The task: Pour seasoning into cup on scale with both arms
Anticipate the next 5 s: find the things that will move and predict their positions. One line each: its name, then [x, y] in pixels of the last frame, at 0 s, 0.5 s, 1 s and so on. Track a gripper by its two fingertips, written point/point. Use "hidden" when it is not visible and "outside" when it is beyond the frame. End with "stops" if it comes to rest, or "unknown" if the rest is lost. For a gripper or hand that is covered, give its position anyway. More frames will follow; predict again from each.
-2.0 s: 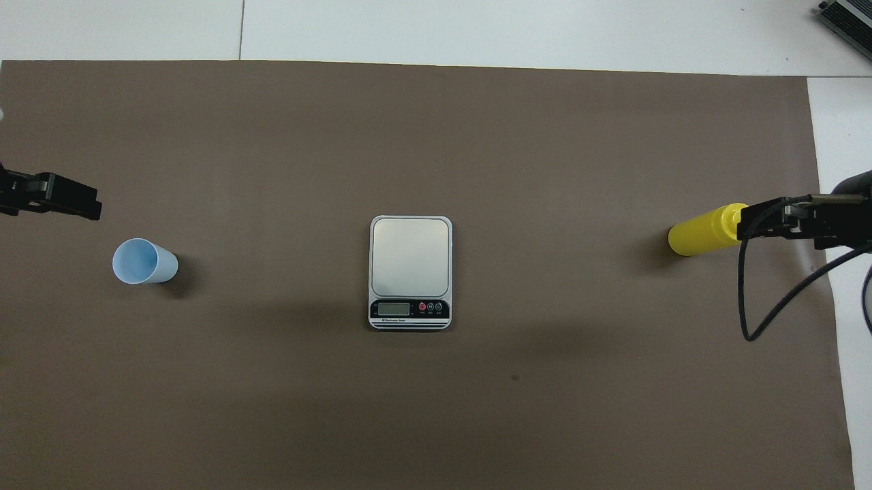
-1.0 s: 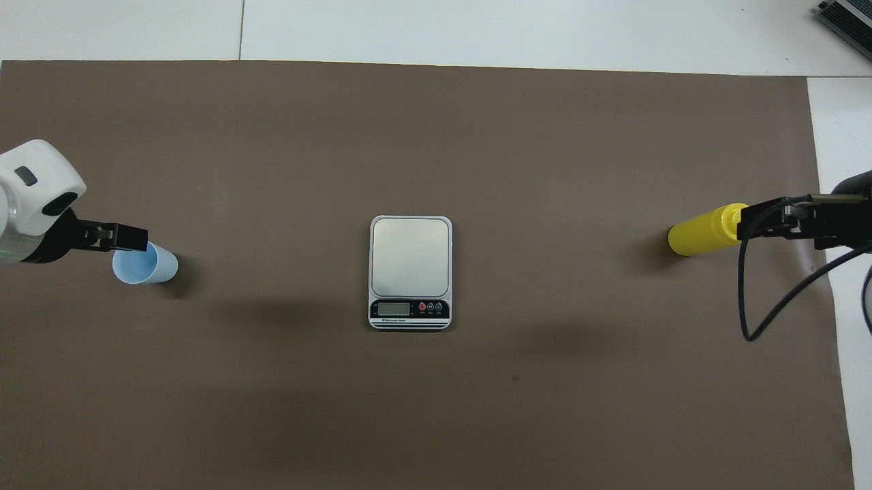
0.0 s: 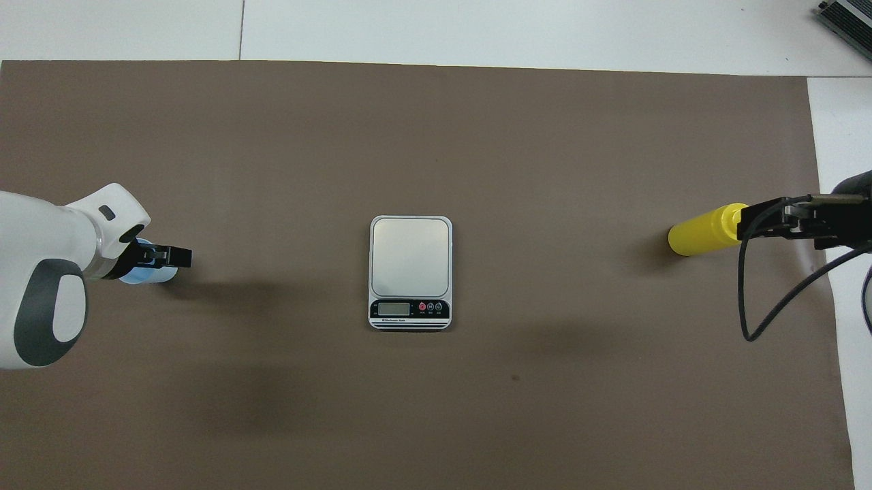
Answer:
blue plastic cup: [143, 261] [143, 261] [143, 261] [145, 262] [149, 267] [159, 264] [191, 254] [263, 246] [318, 240] hidden hidden
robot's left gripper: [182, 258]/[128, 257] [191, 263]/[139, 262] [191, 264]/[140, 263] [180, 268]/[151, 267] [170, 268]/[163, 267] [172, 264]/[167, 264] [209, 252]/[206, 252] [279, 238]/[277, 239] [331, 233]/[329, 234] [381, 233]/[379, 234] [394, 236]/[391, 236]

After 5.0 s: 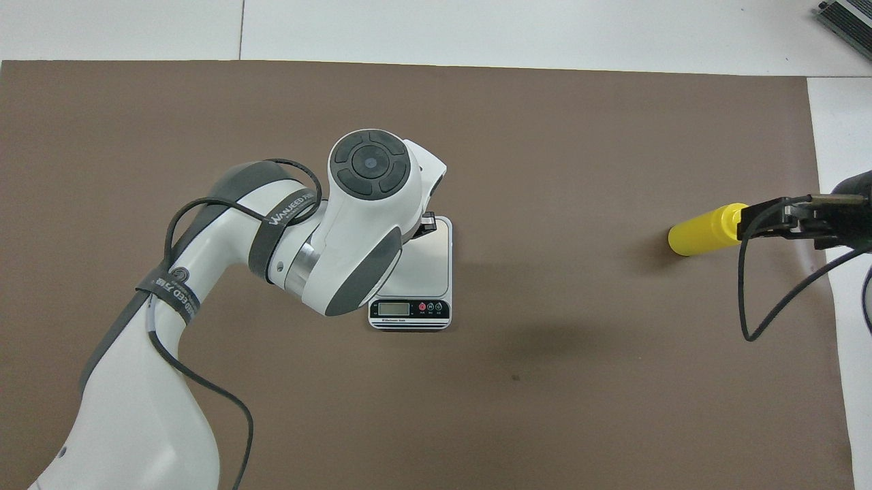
robot's left gripper: [394, 236]/[392, 237] [403, 239]/[400, 240] [414, 241]/[411, 242] [415, 241]/[412, 241] [422, 240]/[400, 243] [420, 234]/[395, 237] [391, 214]/[363, 219] [245, 187]/[208, 190] [96, 180]/[57, 181] [117, 217]/[81, 216] [119, 249]/[65, 249]
robot's right gripper: [815, 243]/[742, 234] [815, 243]/[742, 234] [816, 243]/[742, 234] [816, 243]/[743, 234] [818, 244]/[745, 235] [825, 243]/[751, 235] [855, 224]/[791, 234] [852, 228]/[809, 257] [840, 240]/[809, 274] [799, 230]/[774, 268] [759, 228]/[738, 270]

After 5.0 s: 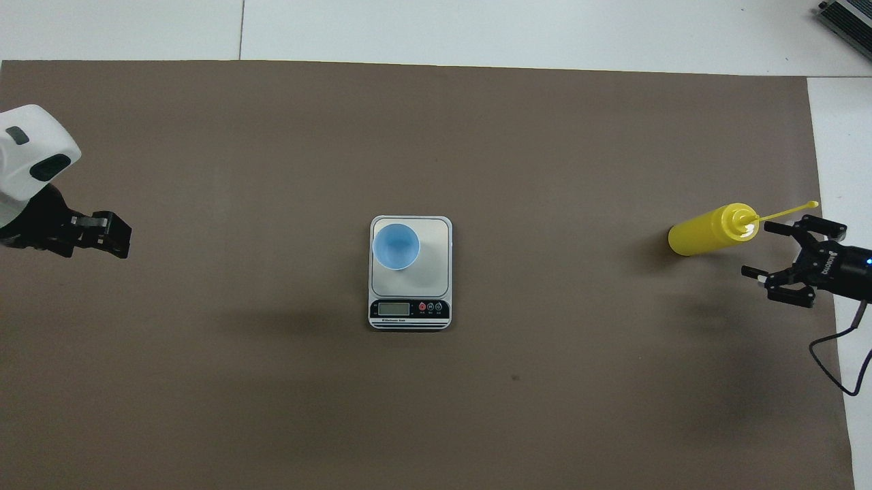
yellow squeeze bottle: [711, 230] [711, 230] [711, 230] [711, 230] [708, 230] [694, 224] [660, 191] [606, 174] [535, 183] [508, 186] [494, 191]
robot's left gripper: [121, 249]/[67, 248] [112, 259]/[53, 259] [88, 228]/[28, 230] [96, 228]/[37, 228] [85, 211]/[28, 212] [101, 212]/[25, 213] [102, 216]/[27, 217] [92, 216]/[16, 218] stops
robot's right gripper: [763, 228]/[742, 269] [728, 227]/[710, 267] [721, 220]/[702, 260] [713, 211]/[693, 250] [702, 213]/[687, 241] [684, 212]/[675, 232] [651, 180]/[640, 200] [594, 164]/[581, 184] [527, 175]/[512, 195] [509, 178]/[496, 199] [497, 181]/[486, 204]

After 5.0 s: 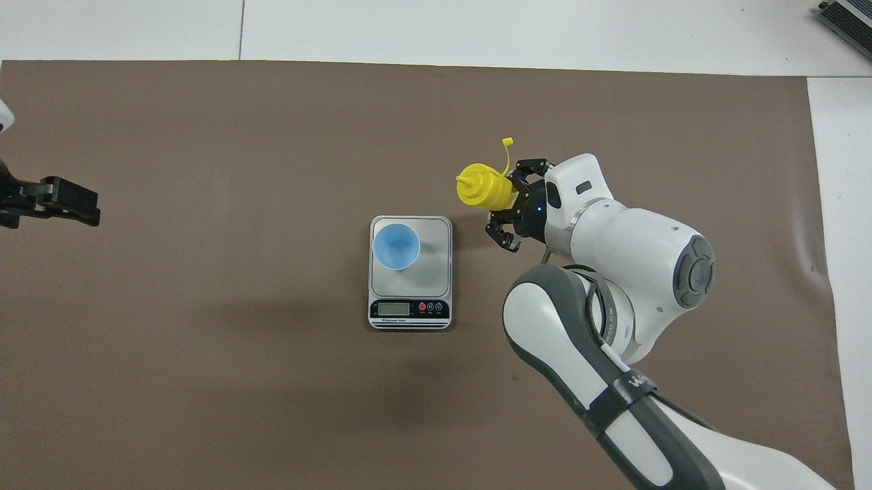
yellow squeeze bottle: [493, 192] [491, 212] [489, 229] [497, 238] [501, 227] [482, 240] [480, 246] [490, 244] [504, 241] [518, 237] [532, 233]
robot's right gripper: [496, 181]/[485, 204] [499, 203]/[491, 225] [496, 218]/[488, 241] [495, 222]/[488, 245] [492, 209]/[488, 232] [471, 223]/[473, 243] [479, 225]/[482, 244] [478, 227]/[481, 245] [493, 221]/[490, 240] [516, 214]/[505, 235] [527, 213]/[514, 235]

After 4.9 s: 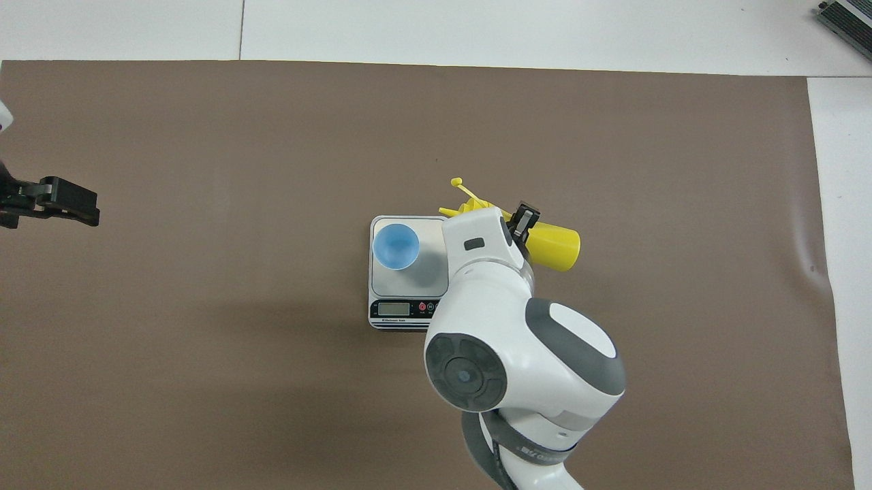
yellow squeeze bottle: [523, 237] [562, 221] [584, 210] [615, 208] [631, 209] [641, 218] [655, 229] [650, 236] [652, 239] [657, 241] [660, 241]
robot's right gripper: [519, 217]/[506, 239] [563, 208]/[550, 230] [592, 203]/[580, 226] [623, 201]/[612, 224] [625, 205]/[615, 227] [630, 207]/[619, 229] [643, 220]/[633, 242] [636, 226]/[627, 247] [645, 217]/[628, 257] [655, 213]/[634, 259] [674, 226]/[657, 273]

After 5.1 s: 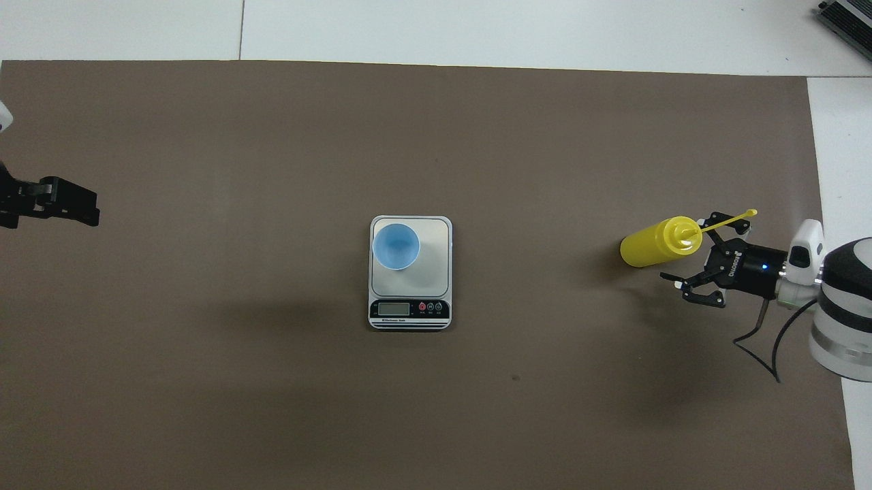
robot's right gripper: [678, 229]/[661, 275] [704, 242]/[691, 289] [733, 243]/[719, 292] [774, 243]/[752, 292] [801, 227]/[763, 270] [806, 225]/[748, 249] [797, 244]/[727, 244] [842, 231]/[763, 225] [848, 248]/[766, 237] [831, 256]/[753, 245] [828, 253]/[750, 242]

